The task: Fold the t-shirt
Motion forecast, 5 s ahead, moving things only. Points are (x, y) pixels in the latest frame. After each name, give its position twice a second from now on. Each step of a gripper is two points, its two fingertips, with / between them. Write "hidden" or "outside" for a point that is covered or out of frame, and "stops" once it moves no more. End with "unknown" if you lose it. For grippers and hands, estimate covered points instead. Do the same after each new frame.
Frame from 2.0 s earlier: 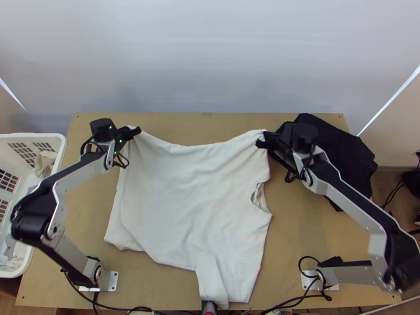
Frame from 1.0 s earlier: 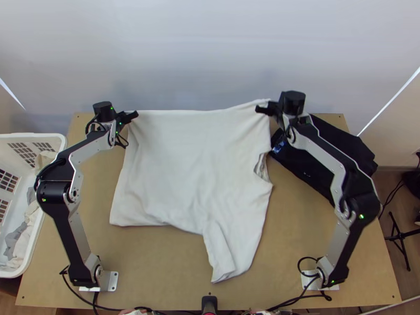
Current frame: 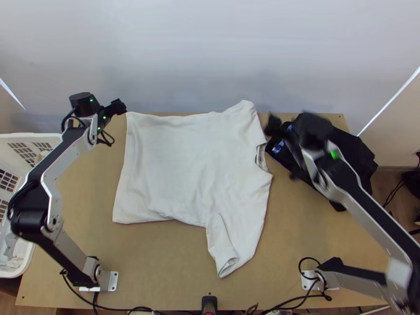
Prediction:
white t-shirt: (197, 178) (197, 178) (197, 178) (197, 178) (197, 178) (197, 178) (197, 178) (197, 178) (197, 178) (198, 176) (197, 163)
robot's left gripper: (104, 111)/(122, 103) (107, 132)/(126, 125) (105, 142)/(124, 137) (105, 146)/(125, 141) (103, 148)/(123, 143) (98, 153)/(119, 150) (100, 200)/(117, 209) (105, 216)/(117, 224) (111, 216)/(123, 221) (119, 213)/(119, 213) (110, 187)/(110, 187)
robot's right gripper: (269, 117)/(294, 124) (263, 193)/(282, 205) (264, 219)/(281, 232) (260, 226)/(272, 234) (256, 231)/(266, 236) (257, 231)/(262, 233) (260, 230)/(261, 231) (260, 230)/(261, 230) (260, 229)/(260, 229) (261, 228)/(261, 228) (262, 187)/(263, 187)

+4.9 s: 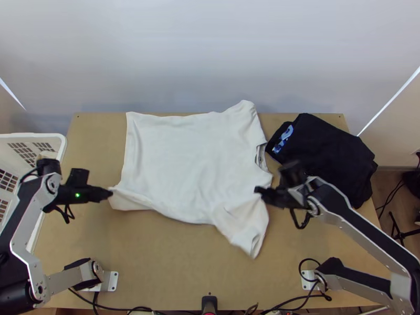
white t-shirt: (198, 170) (194, 137) (190, 104) (190, 88) (202, 137) (181, 180) (187, 148) (202, 92) (211, 83) (194, 161) (182, 202)
robot's left gripper: (112, 194)/(112, 194) (102, 144)/(102, 144) (59, 77)/(59, 77) outside outside (20, 119)/(20, 119) (52, 107)/(52, 107) outside outside outside (72, 132)/(72, 132)
robot's right gripper: (261, 198)/(261, 198) (267, 143)/(267, 143) (285, 62)/(285, 62) (384, 17)/(384, 17) outside (313, 112)/(313, 112) (287, 93)/(287, 93) outside outside outside (278, 128)/(278, 128)

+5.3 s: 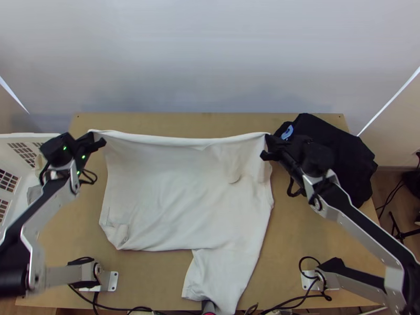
robot's left gripper: (93, 132)/(93, 132) (104, 122)/(104, 122) (115, 125)/(115, 125) (118, 125)/(118, 125) (114, 127)/(114, 127) (110, 137)/(110, 137) (105, 150)/(105, 150) (108, 162)/(108, 162) (96, 168)/(112, 163) (99, 194)/(116, 204) (110, 221)/(117, 238)
robot's right gripper: (265, 133)/(265, 133) (262, 122)/(262, 122) (257, 128)/(257, 128) (256, 128)/(256, 128) (258, 130)/(258, 130) (260, 141)/(260, 141) (265, 159)/(265, 159) (266, 175)/(266, 175) (262, 180)/(276, 183) (267, 189)/(285, 194) (258, 211)/(273, 215)

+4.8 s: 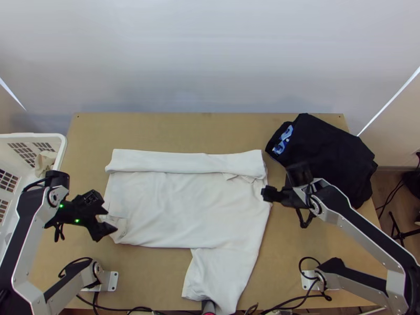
robot's left gripper: (107, 214)/(117, 231) (112, 225)/(119, 242) (114, 218)/(118, 234) (117, 215)/(122, 231) (119, 214)/(123, 230) (118, 215)/(123, 230) (113, 215)/(120, 229) (112, 213)/(119, 226) (113, 221)/(118, 235) (114, 222)/(118, 234) (111, 215)/(116, 225)
robot's right gripper: (262, 195)/(278, 199) (257, 240)/(277, 244) (258, 262)/(274, 261) (249, 265)/(262, 263) (243, 270)/(255, 267) (244, 277)/(254, 274) (246, 275)/(246, 275) (240, 267)/(241, 267) (242, 265)/(243, 265) (245, 264)/(245, 264) (247, 265)/(247, 265)

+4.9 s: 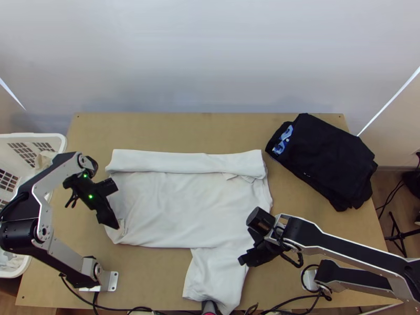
white t-shirt: (192, 213) (192, 213) (192, 213) (192, 213) (192, 213) (192, 213) (192, 213) (192, 213) (193, 208) (193, 204) (193, 199)
robot's left gripper: (112, 219)/(118, 230) (103, 214)/(110, 224) (106, 225)/(112, 235) (113, 226)/(119, 237) (114, 230)/(119, 241) (106, 224)/(111, 235) (106, 223)/(112, 235) (110, 229)/(112, 233) (111, 227)/(111, 227) (113, 216)/(113, 216) (110, 204)/(110, 204)
robot's right gripper: (247, 265)/(247, 265) (247, 266)/(247, 266) (247, 266)/(247, 266) (246, 266)/(246, 266) (246, 265)/(246, 265) (246, 265)/(247, 265) (247, 266)/(247, 266) (247, 266)/(247, 266) (247, 265)/(247, 265) (248, 238)/(248, 238) (251, 213)/(251, 213)

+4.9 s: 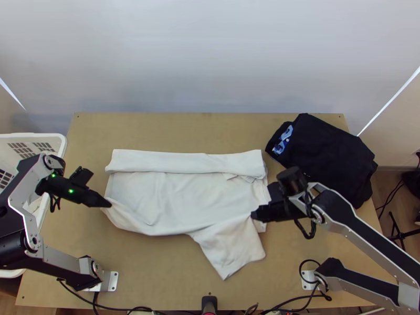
white t-shirt: (194, 201) (193, 191) (190, 183) (189, 177) stops
robot's left gripper: (111, 207)/(111, 207) (105, 189)/(105, 189) (108, 173)/(108, 173) (109, 158)/(109, 158) (114, 150)/(114, 150) (115, 151)/(115, 151) (110, 157)/(110, 157) (97, 156)/(109, 153) (101, 168)/(110, 168) (106, 168)/(116, 167) (126, 173)/(135, 173)
robot's right gripper: (250, 218)/(250, 218) (253, 197)/(253, 197) (250, 171)/(250, 171) (249, 152)/(249, 152) (248, 149)/(248, 149) (246, 149)/(246, 149) (248, 148)/(248, 148) (248, 133)/(268, 134) (261, 137)/(284, 139) (264, 136)/(287, 139) (266, 136)/(289, 140)

